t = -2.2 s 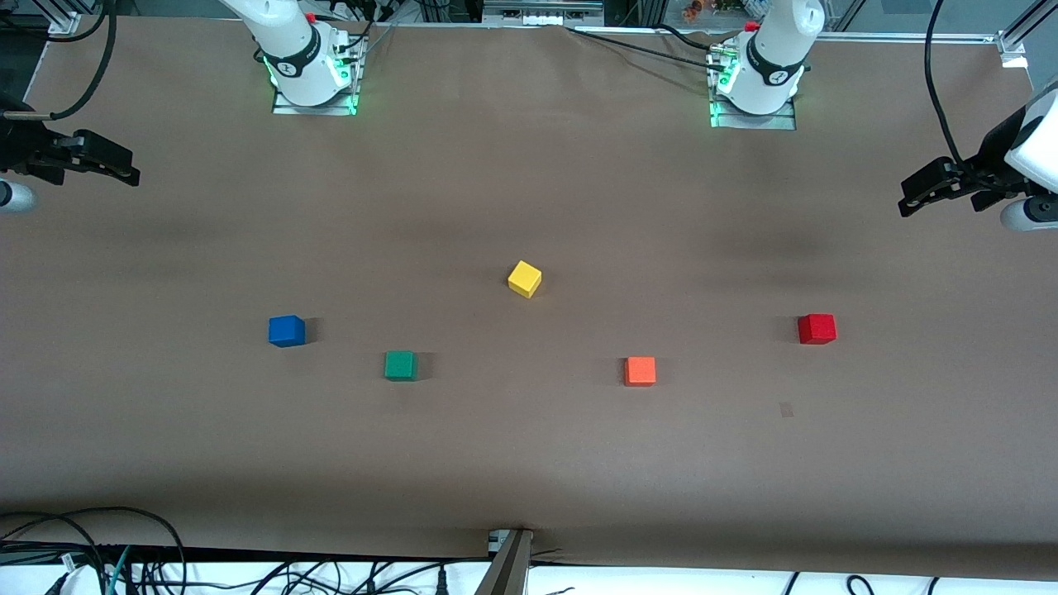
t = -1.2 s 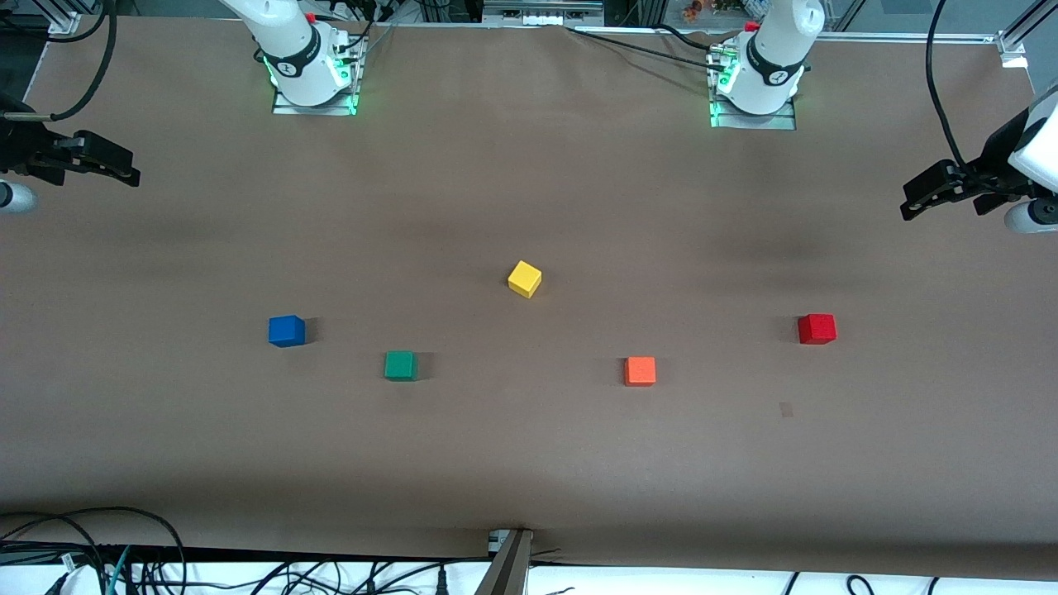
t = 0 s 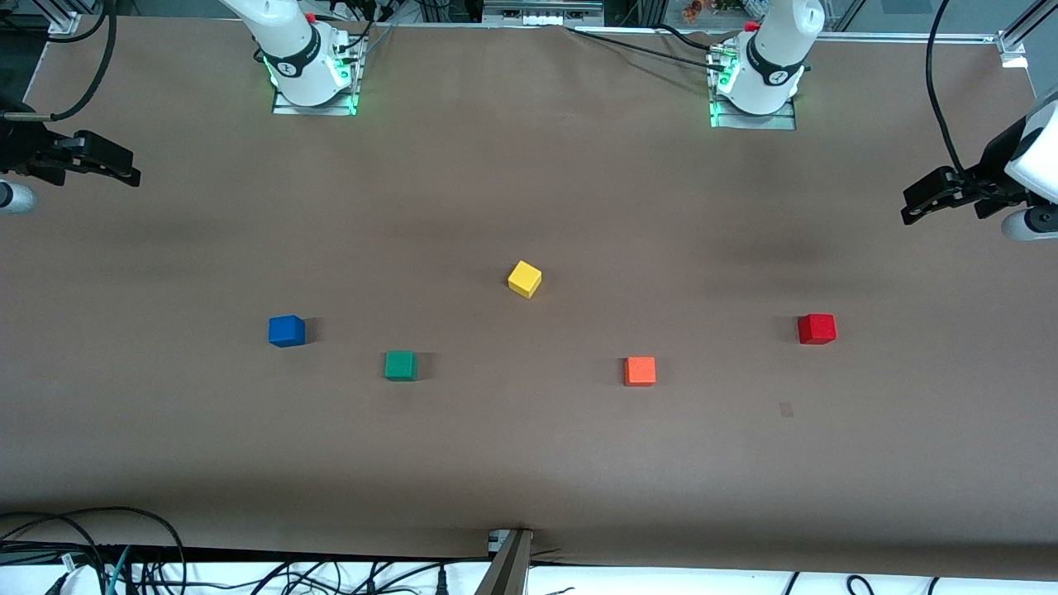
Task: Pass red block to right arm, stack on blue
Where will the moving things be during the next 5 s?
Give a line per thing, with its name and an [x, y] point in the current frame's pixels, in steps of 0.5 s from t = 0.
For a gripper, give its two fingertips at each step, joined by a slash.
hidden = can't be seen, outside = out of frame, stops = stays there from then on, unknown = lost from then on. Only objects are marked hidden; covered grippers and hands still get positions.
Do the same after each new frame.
robot's left gripper: [906, 217]/[973, 212] [903, 215]/[970, 210] [893, 222]/[959, 218] [884, 241]/[947, 236] [909, 253]/[969, 252] [874, 284]/[926, 285] [839, 326]/[885, 327] [814, 336]/[856, 335] [806, 335]/[848, 335] [806, 335]/[846, 335] [808, 336]/[838, 335]

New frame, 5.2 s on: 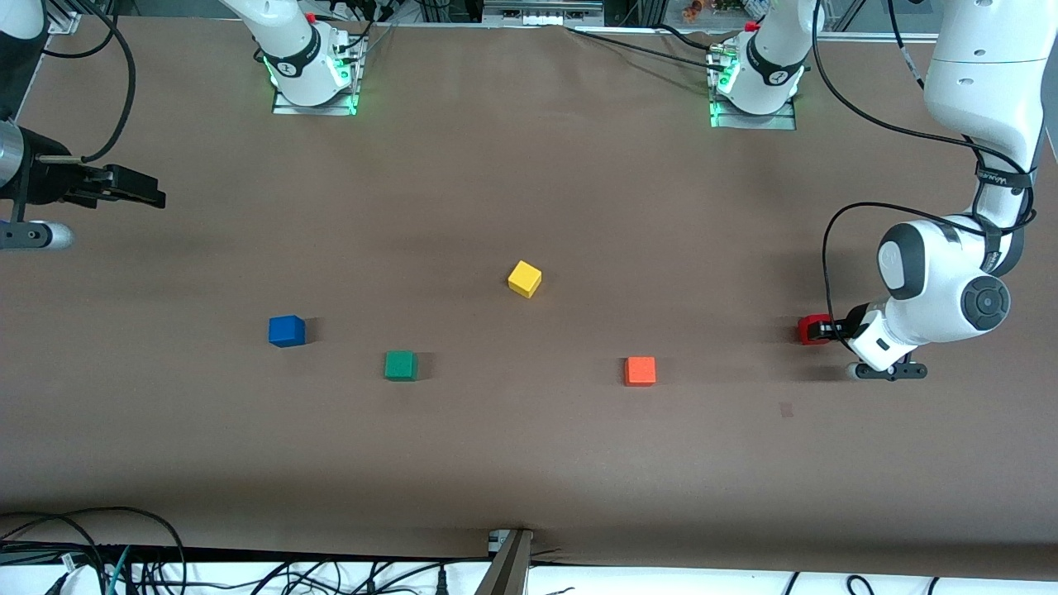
red block: [817, 329] [816, 329] [814, 330] [809, 333] [779, 339] [723, 347] [646, 361] [578, 344] [510, 327] [479, 316] [480, 318]
robot's left gripper: [808, 336]/[836, 336] [808, 336]/[832, 336] [808, 336]/[832, 336] [806, 336]/[831, 342] [770, 332]/[792, 349] [722, 335]/[735, 363] [650, 344]/[659, 376] [565, 323]/[571, 358] [498, 302]/[505, 337] stops
robot's right gripper: [98, 201]/[160, 201] [101, 203]/[162, 203] [103, 204]/[164, 204] [111, 206]/[171, 205] [129, 208]/[185, 205] [196, 228]/[234, 223] [287, 259]/[300, 259] [356, 292]/[356, 293] [405, 312]/[406, 315] [447, 318]/[454, 318] [465, 319]/[475, 318]

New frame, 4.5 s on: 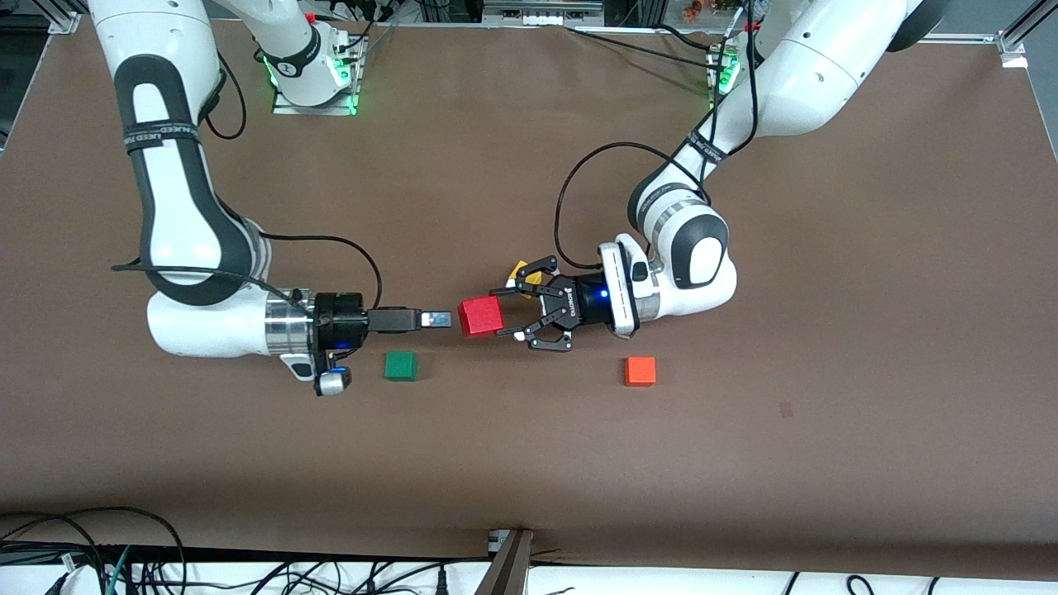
red block: [479, 316] [480, 318] [481, 320] [481, 321] [473, 323] [413, 323] [342, 322] [280, 317] stops
robot's left gripper: [491, 299]/[497, 334] [490, 303]/[496, 338] [490, 305]/[496, 340] [492, 299]/[501, 348] [535, 316]/[549, 377] [634, 357]/[657, 418] [713, 368]/[739, 429] [798, 336]/[818, 396] [864, 302]/[880, 365] [912, 271]/[938, 333] [900, 242]/[944, 300]
robot's right gripper: [446, 318]/[452, 318] [465, 319]/[474, 318] [475, 326]/[483, 325] [476, 327]/[483, 325] [469, 330]/[478, 328] [410, 337]/[430, 331] [316, 337]/[342, 330] [266, 321]/[294, 315] [263, 314]/[290, 310] [258, 320]/[285, 316] [259, 324]/[286, 320]

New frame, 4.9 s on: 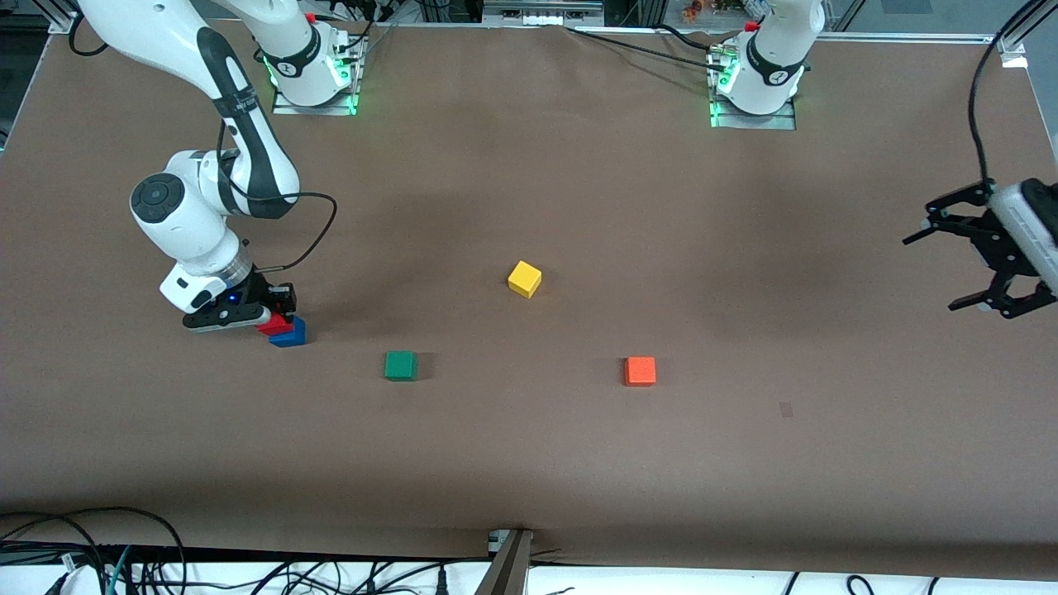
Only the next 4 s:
robot's left gripper: [910, 244]/[951, 304] [828, 234]/[881, 282] [791, 236]/[854, 271] [874, 259]/[948, 287] [928, 263]/[1002, 280] [936, 251]/[1006, 258] [938, 252]/[1007, 256] [907, 245]/[972, 246] [906, 222]/[970, 219]
robot's right gripper: [258, 323]/[286, 320] [250, 325]/[291, 320] [236, 315]/[284, 308] [184, 284]/[238, 275] [118, 250]/[182, 241] [29, 196]/[104, 190] [61, 166]/[134, 163] stops

